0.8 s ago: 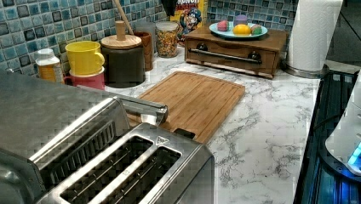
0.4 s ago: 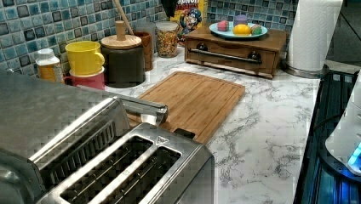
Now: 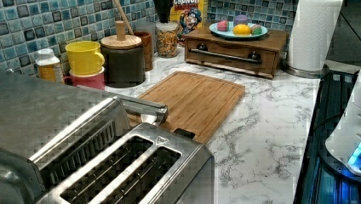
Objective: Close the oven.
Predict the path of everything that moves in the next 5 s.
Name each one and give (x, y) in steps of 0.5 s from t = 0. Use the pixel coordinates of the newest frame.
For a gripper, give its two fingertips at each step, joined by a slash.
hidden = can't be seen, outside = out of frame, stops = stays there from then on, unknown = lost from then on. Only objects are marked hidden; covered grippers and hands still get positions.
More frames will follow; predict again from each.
black robot gripper: (165, 24)/(162, 22) (153, 58)/(151, 55) (146, 73)/(146, 69) (137, 75)/(139, 70) (126, 81)/(130, 76) (126, 90)/(129, 85) (125, 100)/(129, 94) (126, 102)/(129, 97) (127, 105)/(130, 99) (126, 103)/(129, 97) (122, 90)/(125, 85)

